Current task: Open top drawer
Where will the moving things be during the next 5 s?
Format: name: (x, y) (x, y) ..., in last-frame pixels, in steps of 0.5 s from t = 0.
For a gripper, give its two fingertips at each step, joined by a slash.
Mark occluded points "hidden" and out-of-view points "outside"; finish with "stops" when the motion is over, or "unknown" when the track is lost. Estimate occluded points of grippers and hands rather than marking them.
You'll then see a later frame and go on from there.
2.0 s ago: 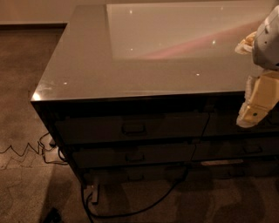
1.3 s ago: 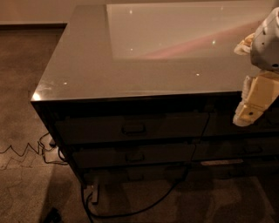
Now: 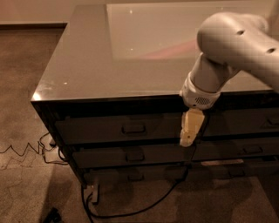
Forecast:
robot gripper with yellow fingers: (184, 145)/(181, 94) (186, 149)/(183, 100) (184, 152)/(177, 104) (185, 152)/(176, 104) (185, 152)/(175, 104) (185, 158)/(172, 109) (189, 164)/(175, 114) (185, 165)/(174, 113) (177, 166)/(165, 113) (171, 164)/(157, 113) (166, 160)/(152, 111)

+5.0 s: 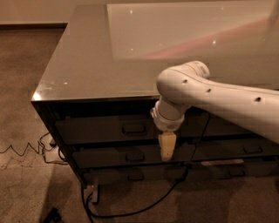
gray drawer with metal handle: (133, 128) (133, 128) (133, 128) (133, 128) (133, 128) (133, 129) (133, 131) (133, 134) (133, 138) stops
green chip bag: hidden hidden hidden hidden hidden hidden (134, 105) (134, 110) (134, 115) stops
robot gripper with yellow fingers: (166, 160)/(152, 111) (168, 154)/(158, 109) (169, 153)/(160, 109) (167, 150)/(160, 111) (164, 147)/(159, 114) (163, 138)/(160, 121) (163, 133)/(161, 125) (163, 136)/(162, 128) (165, 142)/(162, 133) (169, 157)/(163, 123) (172, 172)/(164, 128)

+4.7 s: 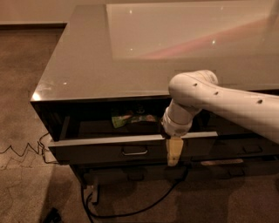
gray drawer with metal handle: (133, 139) (133, 139) (133, 144) (134, 150) (134, 152) (135, 154) (135, 156) stops
green chip bag: (134, 115) (134, 116) (134, 122) (135, 129) (135, 132) (136, 134) (136, 137) (136, 139) stops
robot gripper with yellow fingers: (172, 165)/(163, 122) (172, 176)/(164, 131) (171, 175)/(166, 144) (171, 173)/(167, 157) (173, 177)/(169, 161) (174, 180)/(170, 164) (182, 193)/(176, 156) (189, 205)/(181, 147) (189, 203)/(181, 145) (194, 194)/(183, 137) (199, 190)/(184, 132)

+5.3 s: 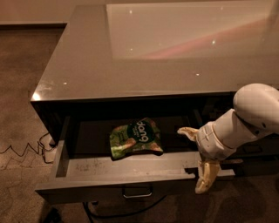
gray drawer with metal handle: (135, 159) (135, 159) (135, 159) (135, 159) (135, 159) (135, 159) (135, 159) (135, 161) (135, 164) (135, 166) (135, 169)
green chip bag: (136, 139) (136, 139) (136, 139) (136, 139) (136, 139) (136, 139) (136, 139) (136, 143) (136, 146) (137, 149) (137, 152)
robot gripper with yellow fingers: (199, 192)/(179, 131) (192, 181)/(176, 126) (184, 161)/(172, 118) (178, 159)/(169, 131) (172, 157)/(167, 143) (169, 157)/(166, 153) (169, 162)/(166, 157) (171, 170)/(168, 165) (173, 176)/(171, 172) (176, 182)/(173, 178) (177, 186)/(174, 181)

